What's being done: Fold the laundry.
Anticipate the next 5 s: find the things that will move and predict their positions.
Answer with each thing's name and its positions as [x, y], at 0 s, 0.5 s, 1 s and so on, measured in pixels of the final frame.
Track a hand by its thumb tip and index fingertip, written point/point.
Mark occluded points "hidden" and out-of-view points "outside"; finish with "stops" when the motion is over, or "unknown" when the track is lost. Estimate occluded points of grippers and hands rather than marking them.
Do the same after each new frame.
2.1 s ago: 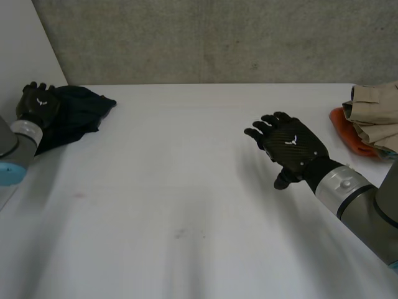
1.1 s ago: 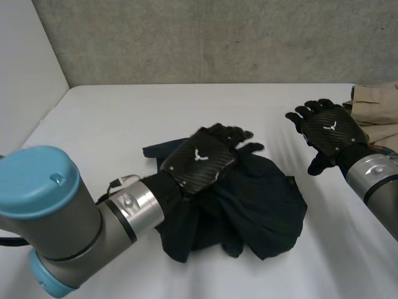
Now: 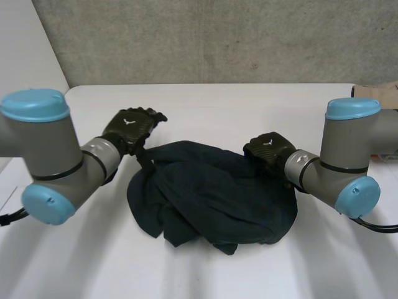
dark shorts: [213, 194] [198, 105] [189, 71] [193, 152] [192, 161] [187, 169] [182, 178] [179, 183] [177, 171] [175, 123] [186, 105]
left robot hand: [152, 172]/[166, 119] [147, 120]/[153, 85] [145, 109]/[145, 88] [138, 168]/[144, 131] [121, 167]/[134, 108] [118, 174]/[133, 115] [115, 182]/[133, 123] [108, 191]/[123, 143] [94, 155]/[100, 130] [85, 93]/[91, 73] outside
right robot hand: [259, 174]/[248, 156] [263, 119]/[257, 99] [264, 109]/[260, 89] [263, 164]/[247, 132] [267, 147]/[243, 97] [262, 147]/[237, 101] [257, 146]/[231, 104] [239, 157]/[214, 125] [223, 145]/[205, 125] [232, 98]/[220, 83] outside

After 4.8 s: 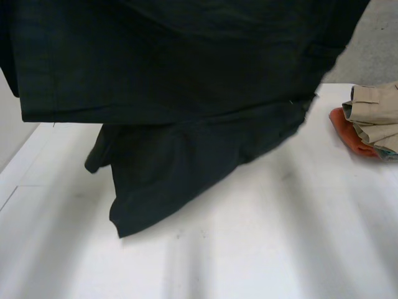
dark shorts: [177, 78] [200, 146] [203, 172] [202, 171] [204, 176] [217, 201] [219, 162] [219, 165] [221, 171] [246, 173] [220, 179]
left robot hand: outside [127, 50]/[127, 9] [119, 125]/[127, 62] [126, 191]/[131, 160] [133, 217]/[137, 198] [144, 229]/[147, 206] [152, 127]/[154, 102] [158, 133]/[168, 82] [172, 174]/[188, 111] [165, 163]/[180, 93] [160, 128]/[172, 55]
right robot hand: outside [264, 62]/[256, 19] [282, 151]/[258, 99] [270, 186]/[256, 159] [273, 206]/[263, 190] [291, 211]/[283, 195] [268, 133]/[259, 111] [289, 136]/[274, 90] [295, 180]/[287, 161] [237, 156]/[228, 137] [248, 149]/[221, 87]

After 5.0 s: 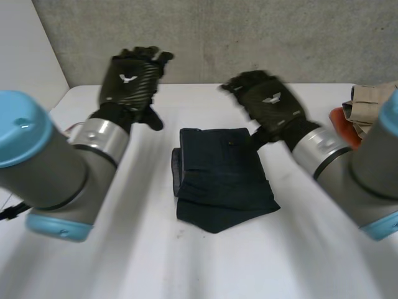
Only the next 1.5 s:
left robot hand: [160, 128]/[172, 55] [176, 145]/[194, 74] [191, 163]/[217, 93] [207, 180]/[239, 112]
right robot hand: [248, 149]/[221, 87] [243, 163]/[222, 114] [238, 176]/[223, 141] [233, 190]/[225, 168]

